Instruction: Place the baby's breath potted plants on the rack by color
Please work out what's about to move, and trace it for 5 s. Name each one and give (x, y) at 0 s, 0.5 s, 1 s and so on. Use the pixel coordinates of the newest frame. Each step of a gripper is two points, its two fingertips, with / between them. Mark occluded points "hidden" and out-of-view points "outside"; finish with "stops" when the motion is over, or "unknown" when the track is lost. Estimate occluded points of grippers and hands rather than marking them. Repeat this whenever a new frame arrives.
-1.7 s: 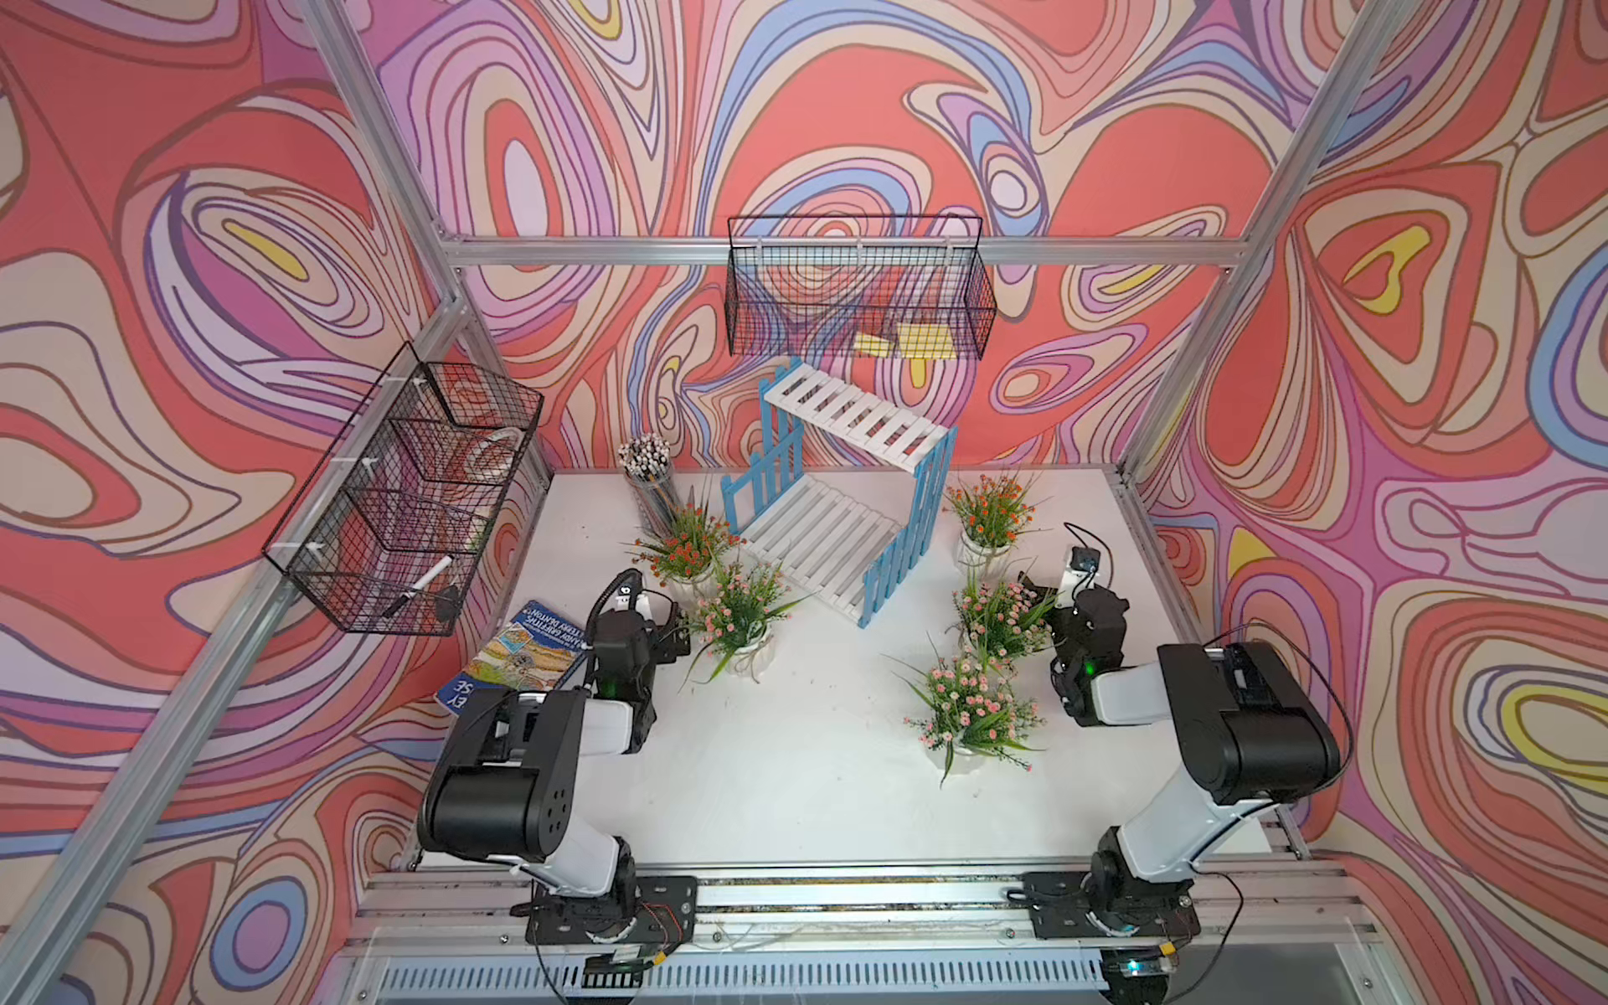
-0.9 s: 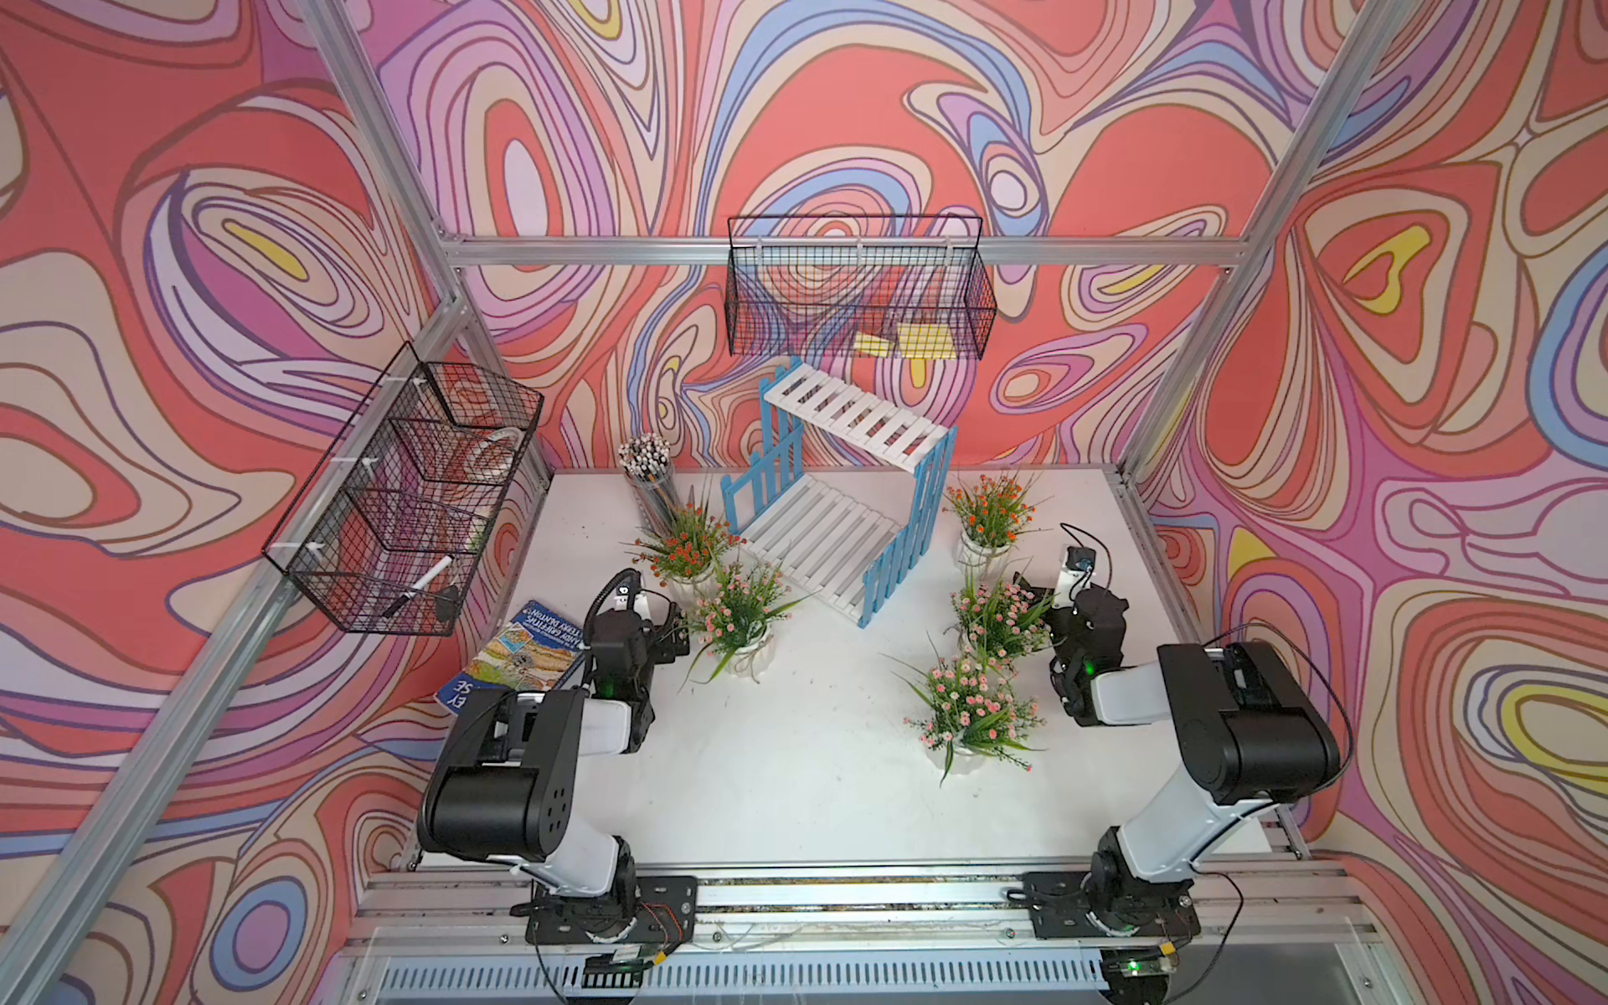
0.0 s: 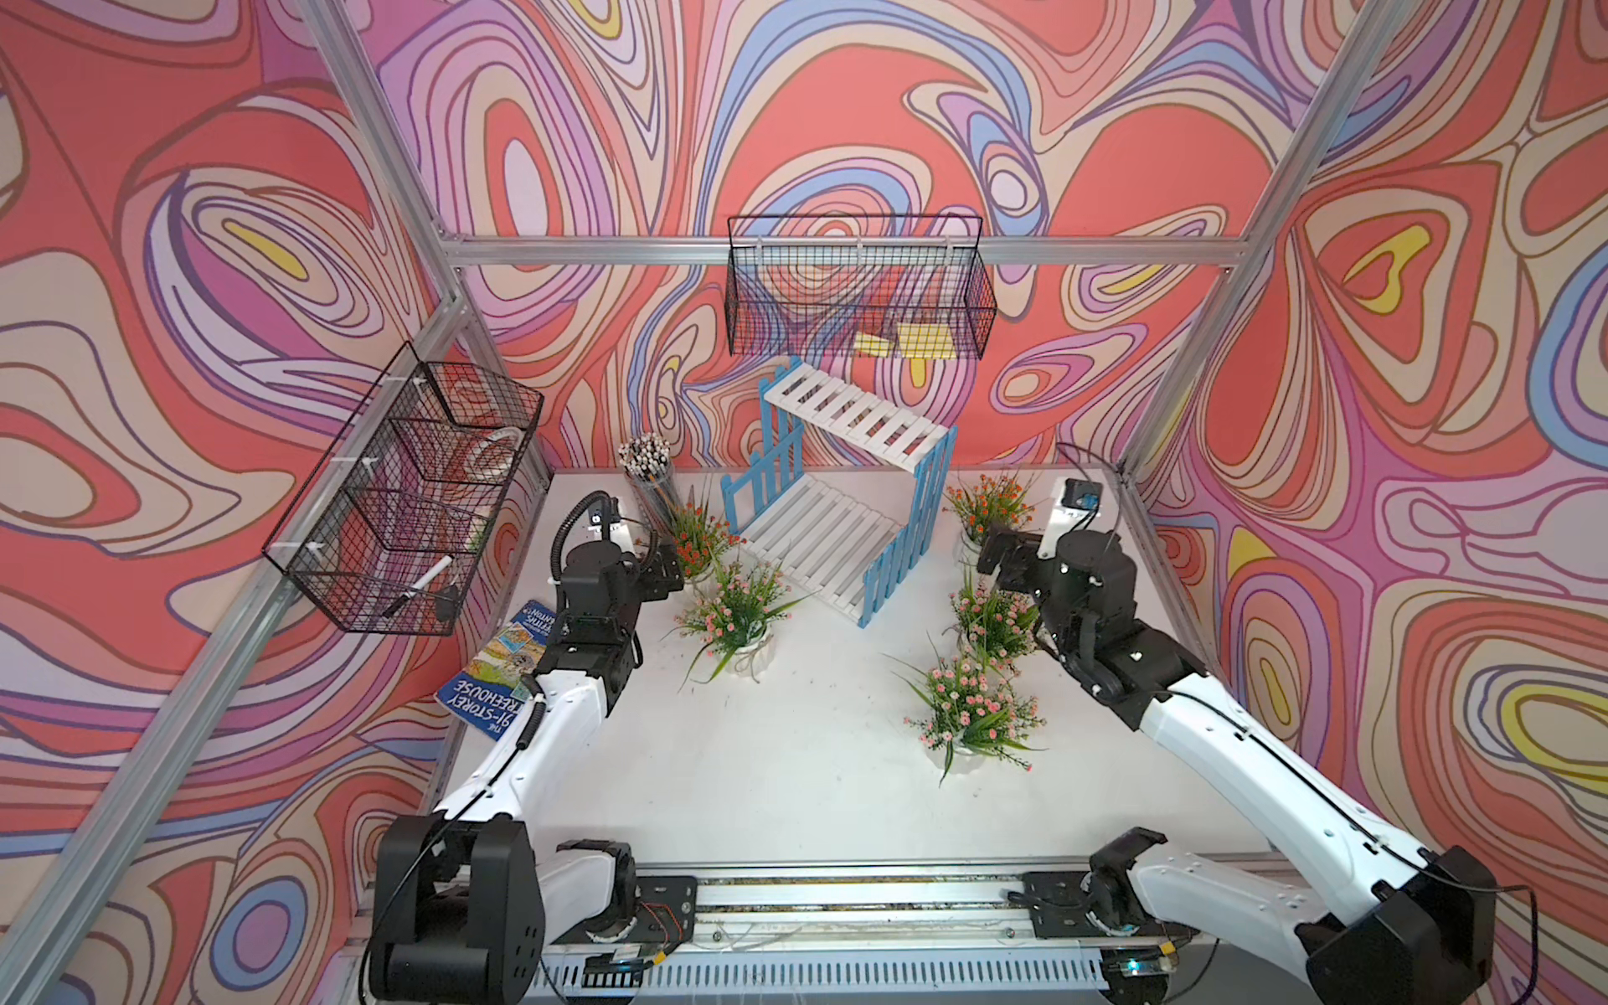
red baby's breath potted plant: (686, 548) (686, 548) (686, 548) (686, 548) (686, 548) (686, 548) (687, 549) (687, 553) (679, 572) (669, 602) (661, 596)
pink baby's breath potted plant: (739, 616) (739, 616) (739, 616) (739, 616) (739, 616) (739, 616) (739, 618) (739, 623) (737, 639) (732, 666) (734, 673)
robot's left gripper: (606, 545)/(669, 539) (630, 546)/(689, 539) (599, 575)/(654, 548) (612, 609)/(651, 572) (629, 597)/(661, 560) (645, 582)/(667, 550) (665, 577)/(687, 548) (658, 580)/(683, 551) (641, 608)/(668, 574) (612, 649)/(643, 609) (598, 645)/(633, 603)
robot's right gripper: (989, 520)/(1057, 530) (787, 603)/(848, 587) (745, 526)/(793, 536) (729, 530)/(769, 543) (712, 535)/(745, 545) (699, 542)/(727, 550) (692, 548)/(721, 556) (686, 567)/(715, 574) (677, 593)/(707, 599) (657, 643)/(689, 643) (692, 582)/(731, 578)

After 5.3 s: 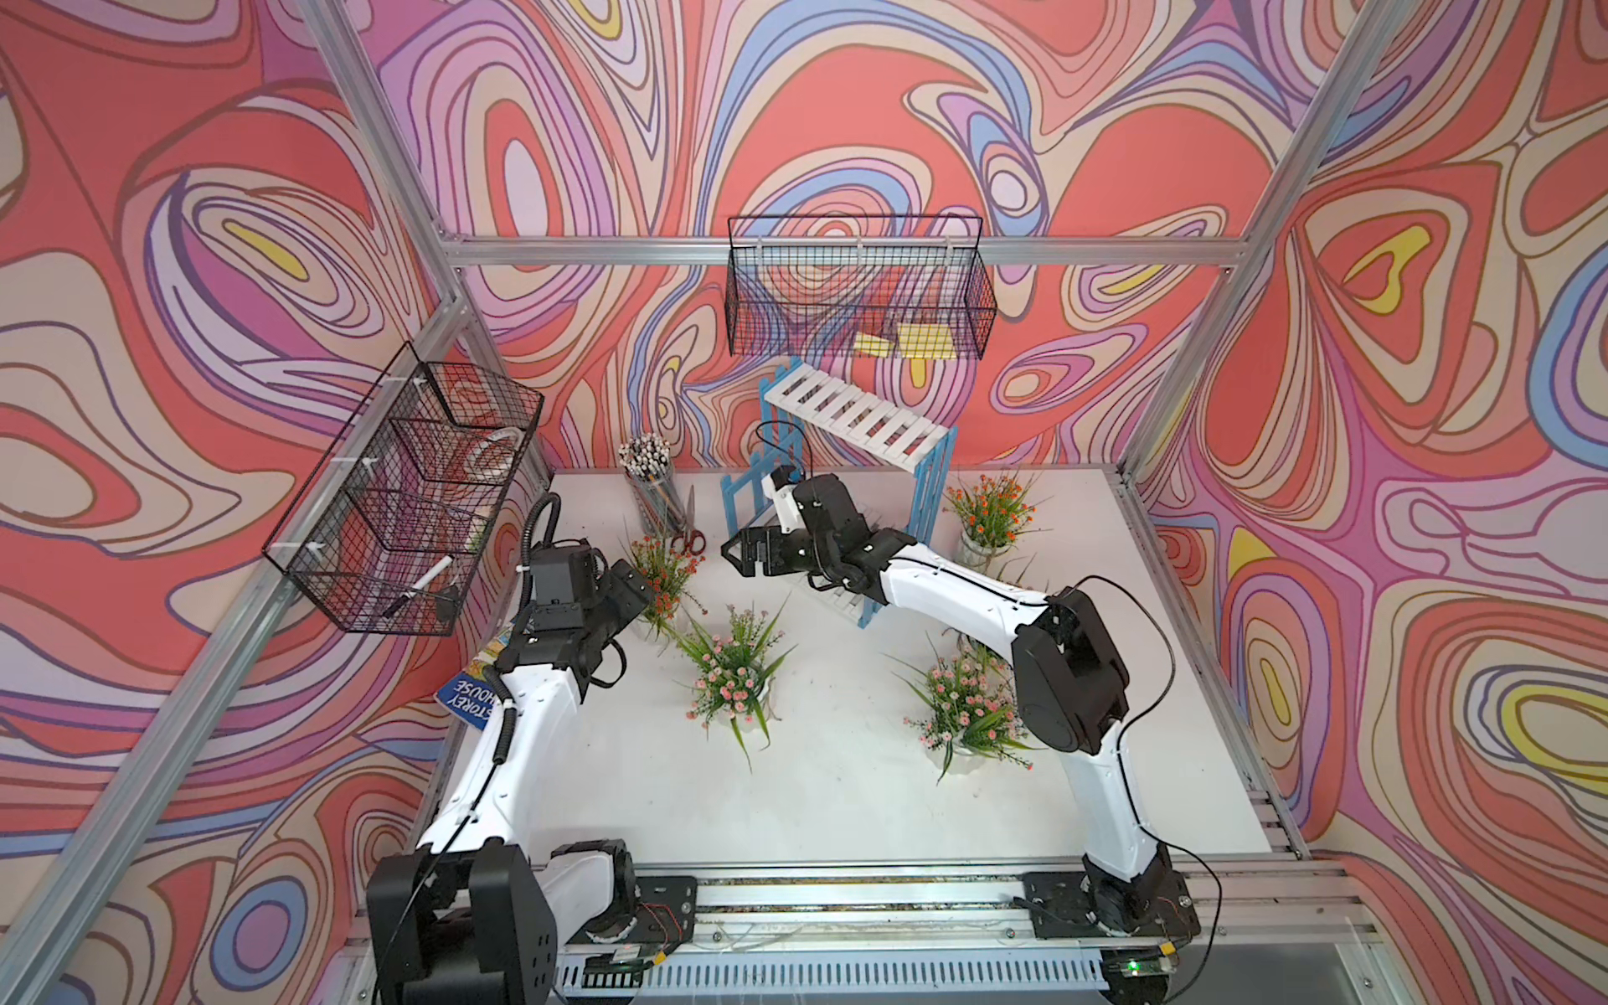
blue and white slatted rack: (837, 490) (837, 490) (840, 491) (843, 492) (844, 492) (844, 492) (846, 494) (851, 497) (852, 508) (849, 523) (839, 530)
robot's left gripper: (602, 615)/(641, 577) (631, 554)/(675, 530) (642, 542)/(685, 520) (660, 532)/(701, 514) (695, 498)/(736, 498) (715, 500)/(753, 509) (729, 494)/(749, 499) (744, 498)/(749, 500) (740, 517)/(746, 519) (733, 543)/(740, 544) (727, 559)/(735, 560)
robot's right gripper: (723, 550)/(770, 545) (771, 574)/(824, 575) (789, 563)/(845, 569) (804, 559)/(863, 565) (787, 562)/(847, 558) (788, 573)/(847, 558) (815, 581)/(877, 564) (820, 587)/(881, 570) (827, 588)/(889, 572) (854, 572)/(919, 562) (877, 547)/(946, 544)

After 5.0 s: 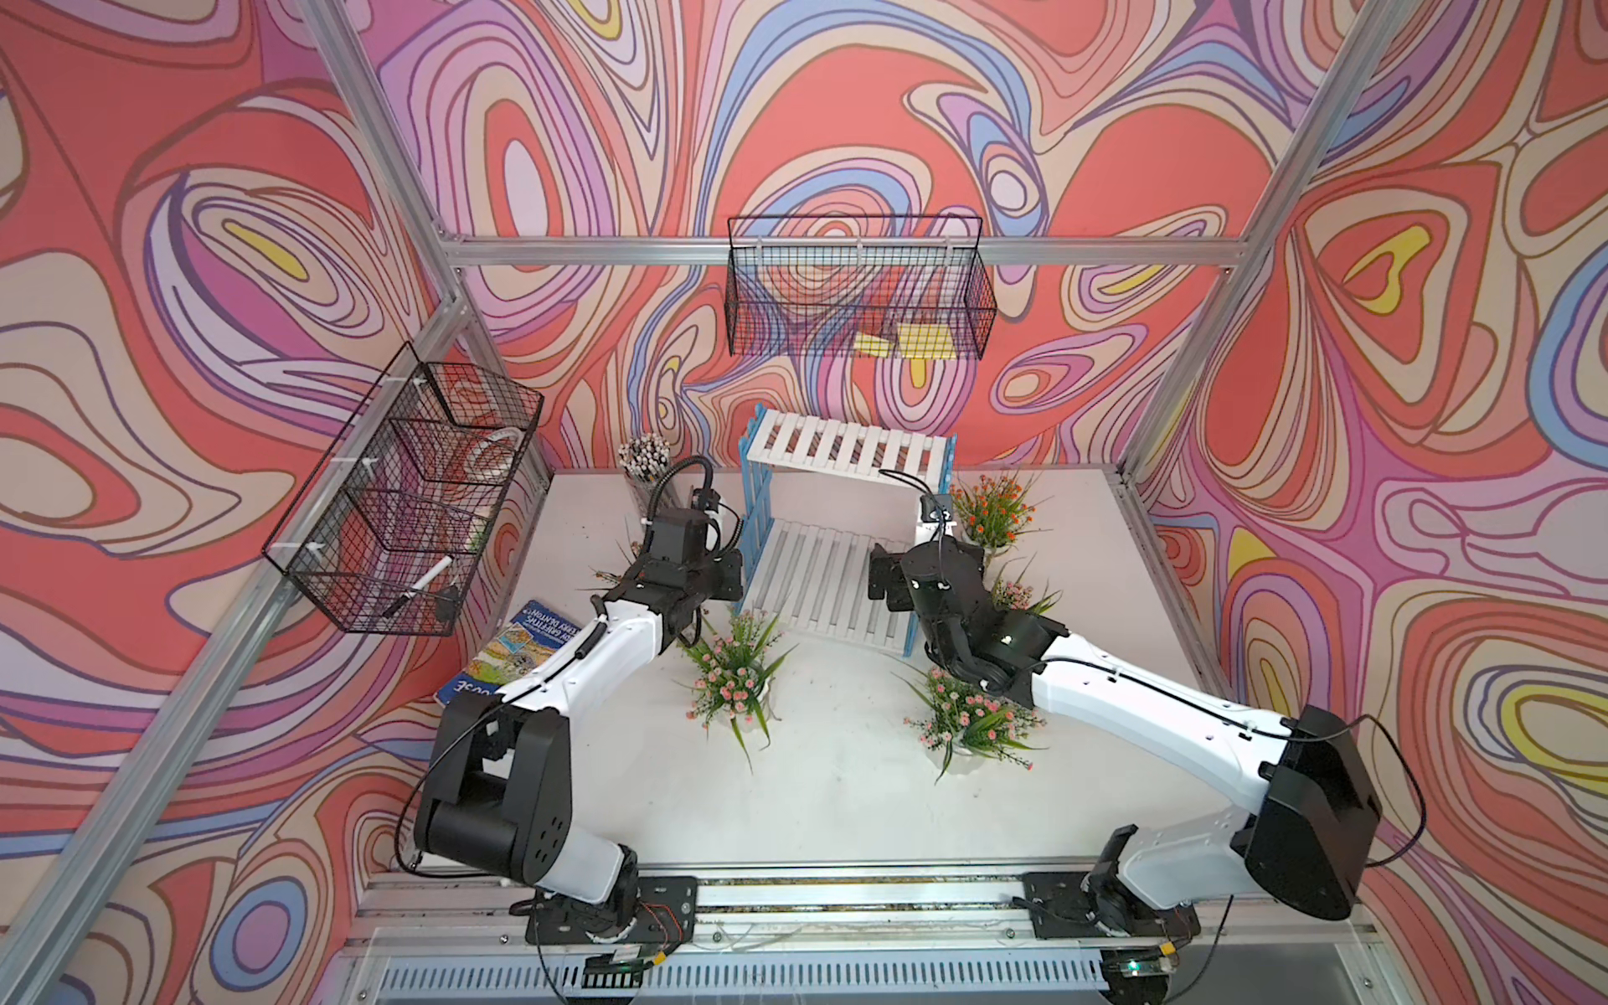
pink baby's breath potted plant: (970, 714) (970, 714) (970, 714) (970, 714) (970, 714) (972, 715) (984, 722) (1001, 728) (1009, 731) (1016, 730) (1026, 725)
robot's left gripper: (727, 559)/(735, 560) (714, 570)/(728, 569) (715, 580)/(750, 580) (816, 587)/(860, 610) (847, 711)/(889, 762) (916, 703)/(955, 756) (947, 715)/(980, 774) (959, 723)/(991, 782) (978, 706)/(1012, 765) (993, 707)/(1025, 766) (1004, 702)/(1036, 758)
robot's right gripper: (877, 547)/(946, 544) (884, 544)/(952, 540) (891, 554)/(959, 549) (967, 523)/(1031, 538) (984, 512)/(1042, 531) (982, 503)/(1039, 520) (977, 510)/(1033, 525) (977, 515)/(1033, 529) (989, 529)/(1048, 545) stops

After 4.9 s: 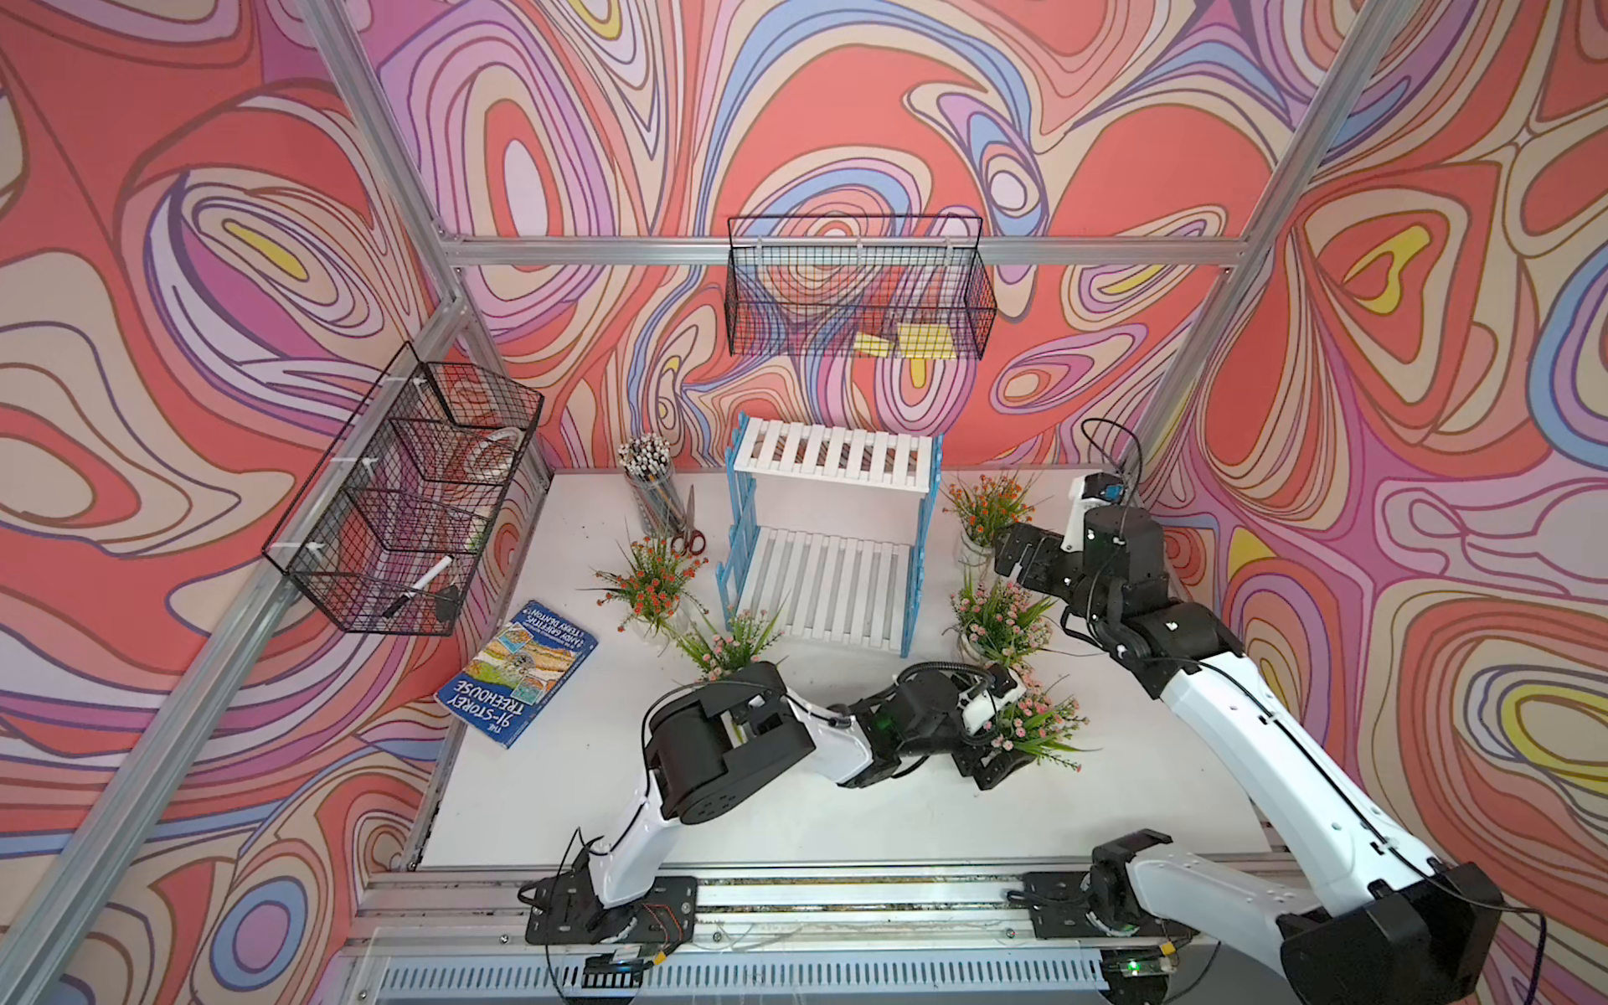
pink baby's breath potted plant: (1025, 726) (1030, 721) (1012, 732) (984, 723) (941, 682) (877, 621) (862, 555) (849, 540) (803, 538) stops
robot's left gripper: (1002, 702)/(1035, 759) (1009, 699)/(1042, 752) (993, 710)/(1025, 765) (961, 704)/(997, 759) (916, 667)/(956, 715) (844, 612)/(891, 645) (829, 553)/(878, 573) (817, 541)/(866, 553) (767, 537)/(817, 541) (758, 548)/(814, 550) (773, 543)/(831, 547)

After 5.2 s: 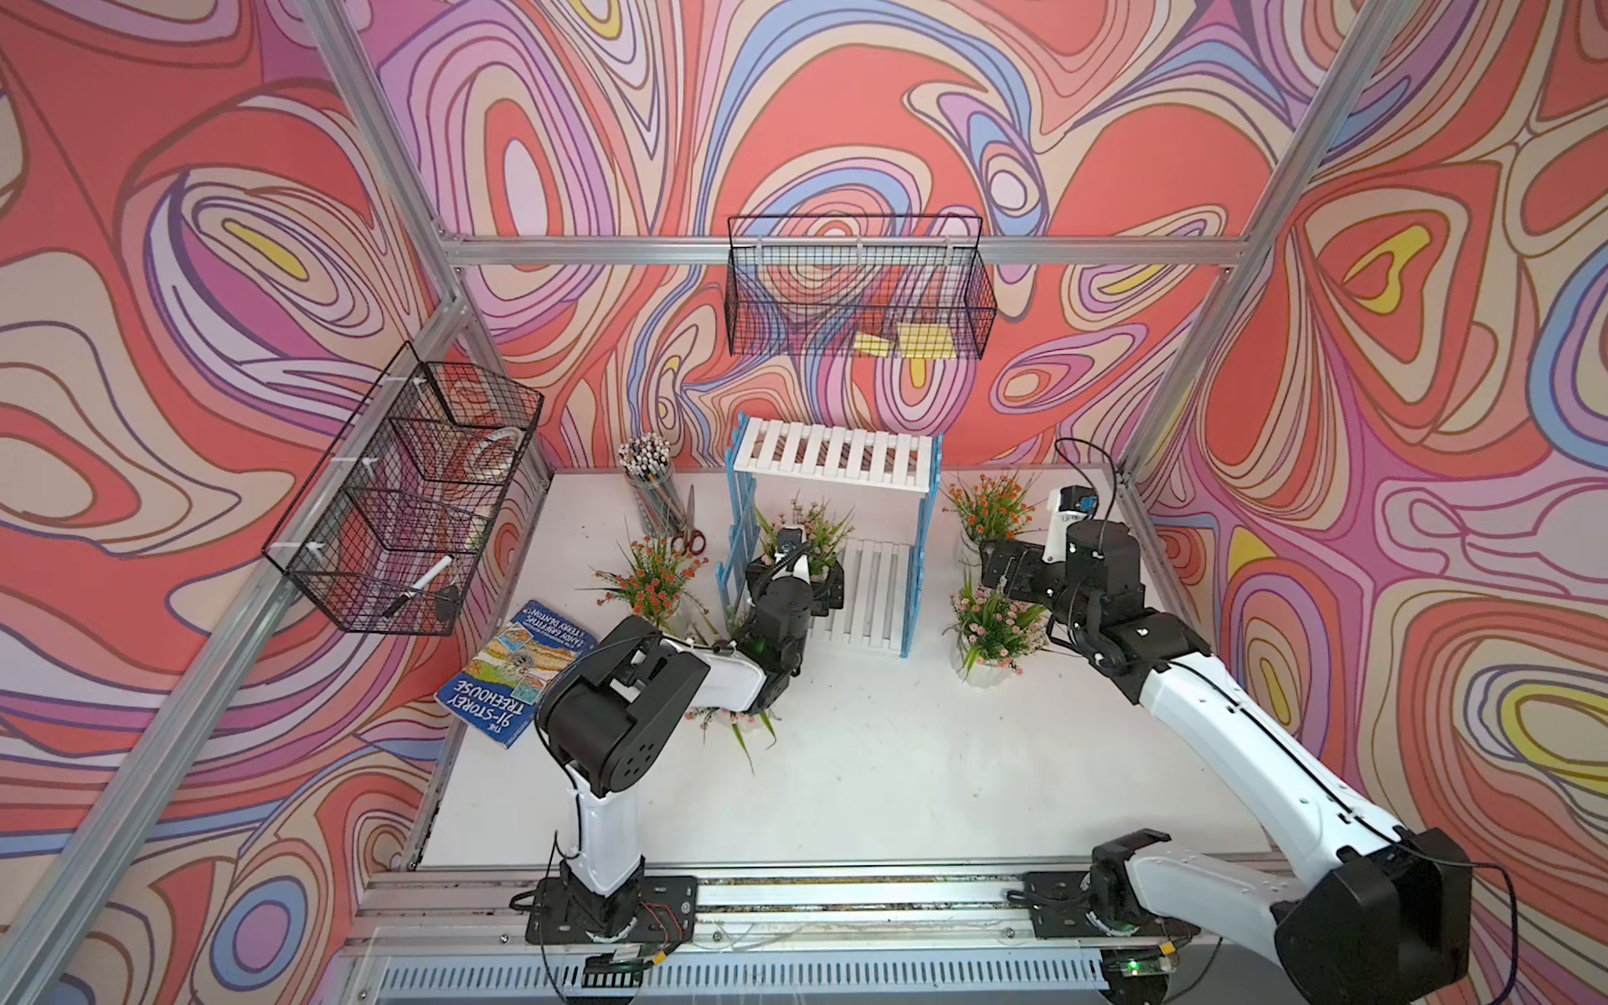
robot's left gripper: (777, 551)/(836, 556) (776, 546)/(835, 552) (767, 526)/(825, 536) (776, 506)/(834, 520) (776, 483)/(836, 499) (797, 474)/(855, 500) (840, 501)/(888, 542) (892, 647)/(924, 709) (955, 708)/(993, 761) (975, 643)/(1026, 686) (977, 623)/(1034, 658)
robot's right gripper: (984, 544)/(1044, 555) (984, 543)/(1044, 552) (977, 546)/(1037, 553) (975, 545)/(1034, 551) (974, 545)/(1033, 550) (977, 543)/(1036, 548) (984, 542)/(1043, 548) (996, 545)/(1059, 556) (1047, 530)/(1108, 554) stops

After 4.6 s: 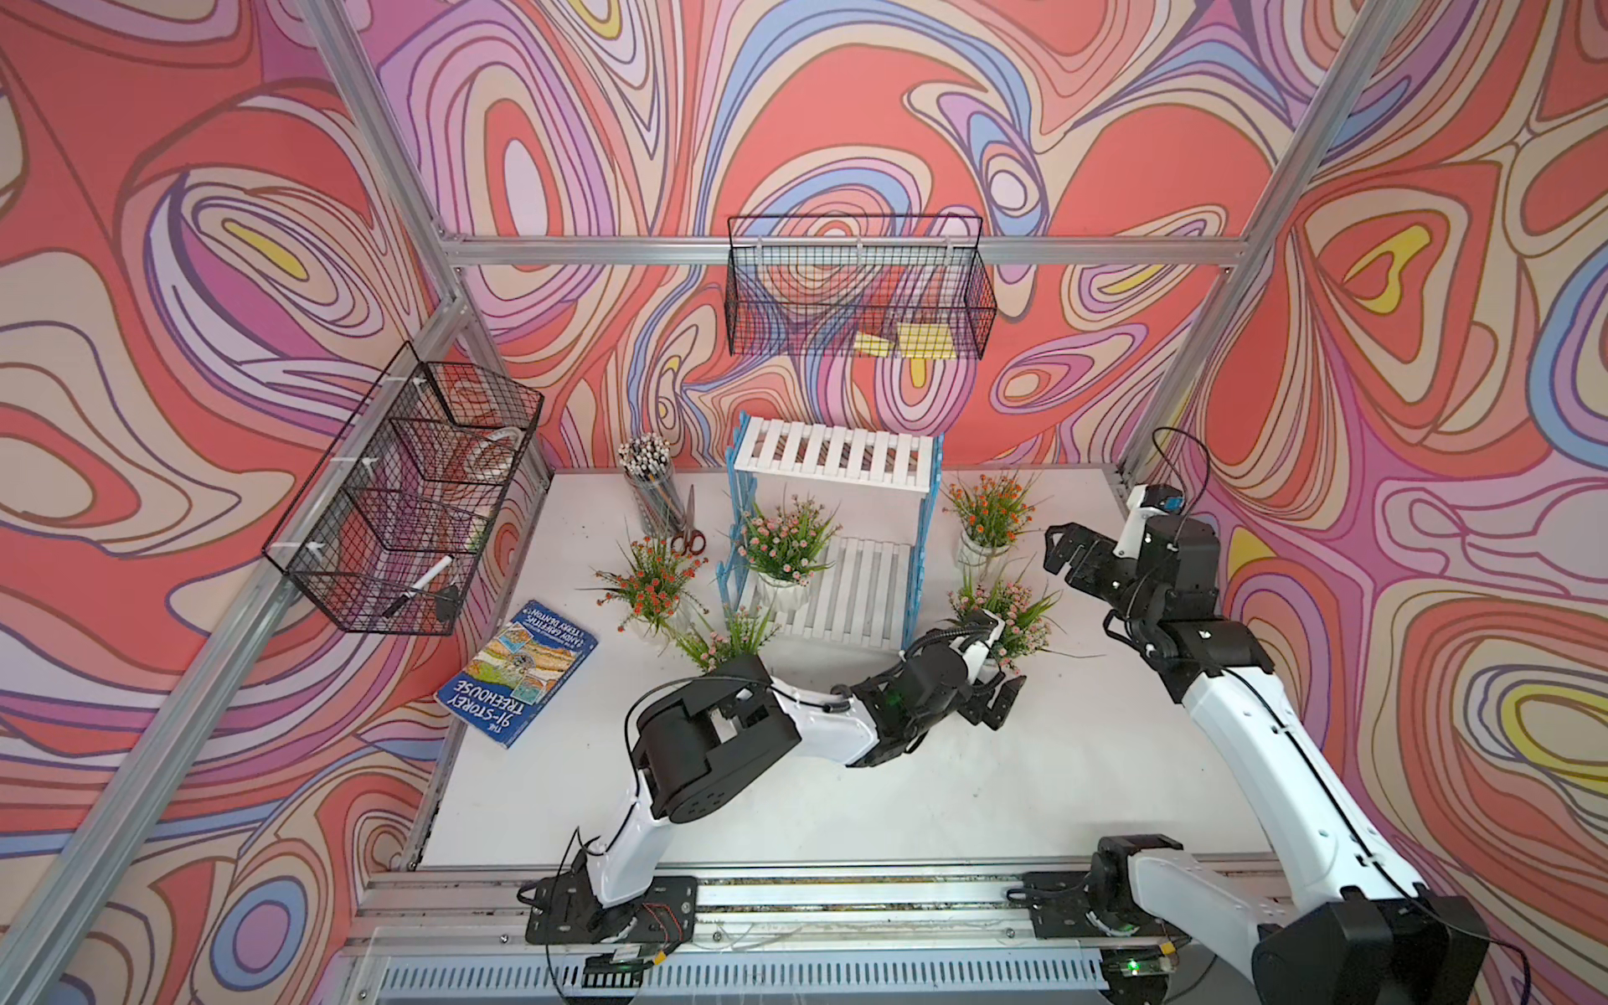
pink baby's breath potted plant: (1000, 623) (1005, 618) (1008, 616) (1009, 617) (1015, 618) (1025, 618) (1027, 614) (1019, 620) (1007, 652) (985, 676) (946, 676)
robot's left gripper: (971, 640)/(1024, 680) (975, 619)/(1033, 652) (937, 646)/(992, 677) (959, 634)/(1013, 669) (981, 615)/(1032, 652) (994, 608)/(1042, 646) (1009, 603)/(1045, 634) (999, 609)/(1037, 644) (978, 634)/(1016, 674) (960, 670)/(1000, 717) (913, 667)/(958, 714)
robot's right gripper: (1050, 531)/(1108, 557) (1046, 532)/(1103, 557) (1041, 541)/(1097, 564) (1042, 540)/(1098, 564) (1042, 541)/(1098, 564) (1041, 541)/(1097, 563) (1042, 540)/(1099, 562) (1047, 536)/(1105, 559) (1083, 508)/(1145, 534) stops

